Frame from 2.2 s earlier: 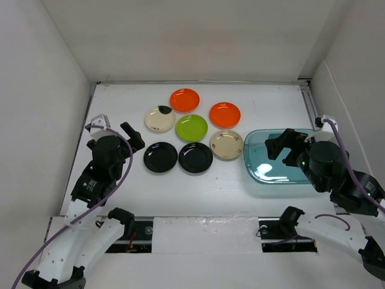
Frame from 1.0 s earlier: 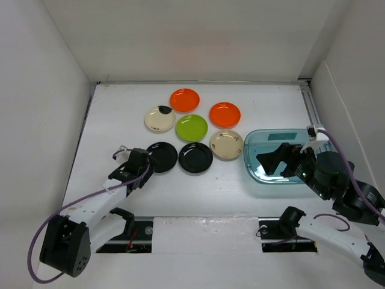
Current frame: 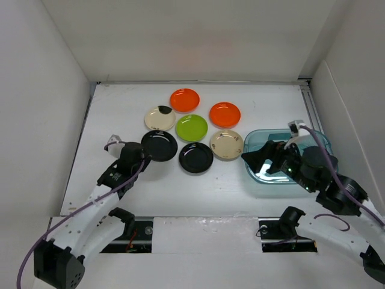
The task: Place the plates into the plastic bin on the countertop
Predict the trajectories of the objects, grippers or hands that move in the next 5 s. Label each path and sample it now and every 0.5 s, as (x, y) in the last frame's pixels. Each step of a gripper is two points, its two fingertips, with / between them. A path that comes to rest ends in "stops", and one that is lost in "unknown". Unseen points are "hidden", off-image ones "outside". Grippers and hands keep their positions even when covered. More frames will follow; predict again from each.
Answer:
black plate: (159, 146) (191, 140) (200, 139) (253, 126) (264, 136) (266, 149) (268, 162) stops
black plate: (196, 158) (196, 158) (196, 158) (196, 158) (196, 158) (196, 158) (196, 158) (197, 157) (196, 153) (204, 147) (219, 141)
robot's left gripper: (147, 155)/(148, 154) (176, 141)/(177, 141) (180, 146)/(182, 146) (169, 146)/(184, 141) (164, 158)/(180, 151) (165, 159)/(182, 152) (170, 164)/(186, 158) (180, 159)/(185, 157) (177, 157)/(177, 156) (185, 146)/(186, 146) (190, 151)/(192, 151)
robot's right gripper: (242, 153)/(260, 149) (203, 150)/(219, 146) (209, 149)/(210, 149) (258, 134)/(259, 134) (276, 155)/(277, 155) (268, 156)/(277, 166) (265, 149)/(278, 162) (265, 146)/(278, 155) (257, 149)/(268, 153) (237, 156)/(245, 155) (219, 154)/(220, 154)

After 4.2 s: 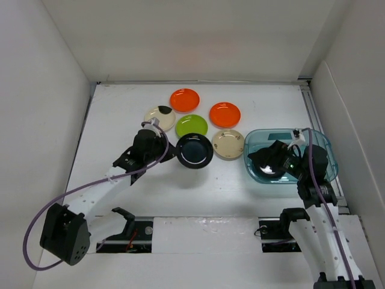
black plate: (194, 151) (209, 144) (224, 138) (265, 136) (271, 152) (269, 158) (269, 162) stops
cream plate with dark patch: (160, 119) (160, 119) (160, 119) (160, 119) (160, 119) (160, 119) (160, 119) (160, 119) (163, 118) (185, 123) (219, 134)
robot's left gripper: (178, 150)/(178, 150) (188, 150)/(189, 150) (184, 150)/(198, 149) (166, 146)/(185, 141) (167, 145)/(185, 140) (165, 146)/(183, 138) (150, 144)/(164, 130) (154, 133)/(161, 122) (156, 128)/(156, 127) (149, 122)/(150, 121) (203, 134)/(203, 134)
robot's right gripper: (249, 154)/(258, 157) (227, 154)/(235, 153) (220, 150)/(220, 150) (276, 143)/(276, 144) (281, 157)/(282, 158) (274, 148)/(286, 163) (268, 147)/(280, 160) (262, 149)/(274, 159) (263, 147)/(275, 156) (252, 146)/(263, 150) (245, 134)/(254, 135)

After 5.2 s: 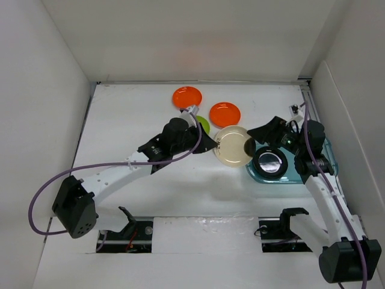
cream plate with dark patch: (235, 146) (242, 144) (259, 143) (269, 151) (268, 160) stops
green plate: (194, 129) (194, 129) (194, 129) (194, 129) (194, 129) (194, 129) (194, 129) (196, 131) (206, 133) (218, 137) (257, 139)
robot's left gripper: (216, 143)/(216, 143) (222, 136)/(223, 136) (207, 128)/(226, 123) (182, 135)/(201, 127) (181, 141)/(200, 134) (179, 148)/(198, 142) (178, 140)/(192, 132) (187, 135)/(187, 135) (188, 127)/(189, 127) (205, 137)/(206, 137) (189, 135)/(206, 130)
robot's right gripper: (248, 131)/(257, 133) (254, 135)/(254, 135) (278, 143)/(279, 143) (284, 159)/(284, 159) (279, 154)/(287, 168) (282, 142)/(292, 159) (268, 142)/(277, 151) (265, 140)/(276, 147) (248, 138)/(257, 143) (232, 142)/(235, 144) (269, 136)/(270, 137)

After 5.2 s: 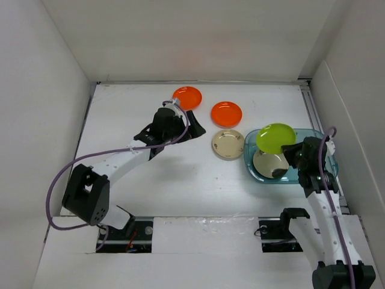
green plate: (276, 138) (275, 155) (271, 159) (270, 161) (270, 161) (270, 161) (270, 161) (270, 161) (270, 161) hidden hidden
beige patterned plate: (229, 144) (229, 144) (229, 144) (229, 144) (230, 145) (227, 144) (224, 143) (251, 136) (273, 153) (270, 161) (270, 161)
robot's left gripper: (188, 136)/(205, 131) (197, 150)/(215, 146) (203, 147)/(220, 144) (208, 144)/(225, 141) (216, 143)/(216, 143) (201, 133)/(201, 133) (208, 137)/(209, 137) (192, 133)/(211, 131) (196, 138)/(214, 135) (201, 132)/(220, 129) (202, 122)/(217, 115)
robot's right gripper: (283, 146)/(284, 147) (283, 160)/(284, 163) (276, 152)/(285, 170) (272, 153)/(282, 170) (269, 151)/(278, 166) (257, 146)/(267, 156) (237, 146)/(238, 147) (268, 144)/(268, 144) (279, 164)/(279, 164) (276, 153)/(284, 172) (269, 151)/(276, 166)

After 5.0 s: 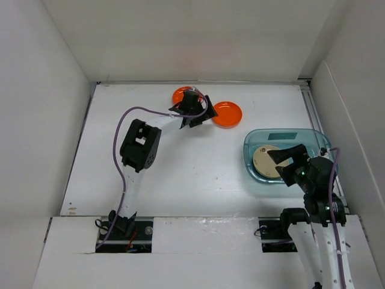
orange plate: (226, 114) (225, 116) (222, 125) (220, 127) (222, 135) (256, 143) (277, 152) (272, 160) stops
orange plate: (187, 98) (187, 98) (187, 98) (187, 98) (187, 98) (187, 98) (187, 98) (187, 98) (188, 98) (189, 97) (193, 105)
robot's left gripper: (202, 122)/(217, 115) (213, 115)/(216, 113) (204, 126)/(205, 126) (202, 129)/(203, 129) (204, 136)/(204, 136) (181, 133)/(199, 128) (181, 134)/(199, 129) (178, 133)/(196, 127) (175, 124)/(191, 114) (173, 106)/(182, 95) (180, 104)/(180, 104)
robot's right gripper: (269, 151)/(276, 166) (264, 150)/(271, 163) (252, 149)/(260, 158) (235, 143)/(243, 148) (230, 144)/(230, 144) (273, 143)/(274, 143) (282, 161)/(282, 162) (277, 150)/(286, 168) (272, 150)/(280, 165) (264, 151)/(272, 164) (266, 148)/(275, 160)

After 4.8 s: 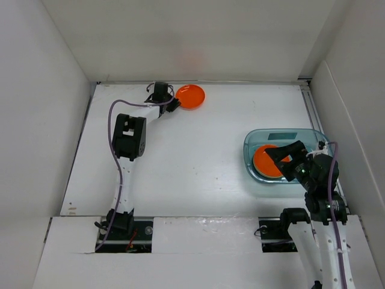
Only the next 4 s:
orange plate: (190, 96) (198, 119) (206, 142) (242, 136) (266, 141) (271, 158) stops
robot's left gripper: (179, 104)/(180, 103) (180, 121)/(180, 121) (190, 143)/(190, 142) (180, 144)/(194, 139) (164, 140)/(183, 135) (165, 142)/(184, 137) (157, 144)/(177, 140) (122, 146)/(145, 140) unknown
robot's right gripper: (266, 149)/(275, 161) (252, 140)/(262, 150) (223, 141)/(232, 144) (231, 138)/(232, 139) (282, 158)/(283, 160) (274, 158)/(281, 172) (279, 148)/(289, 164) (296, 156)/(313, 164) unknown

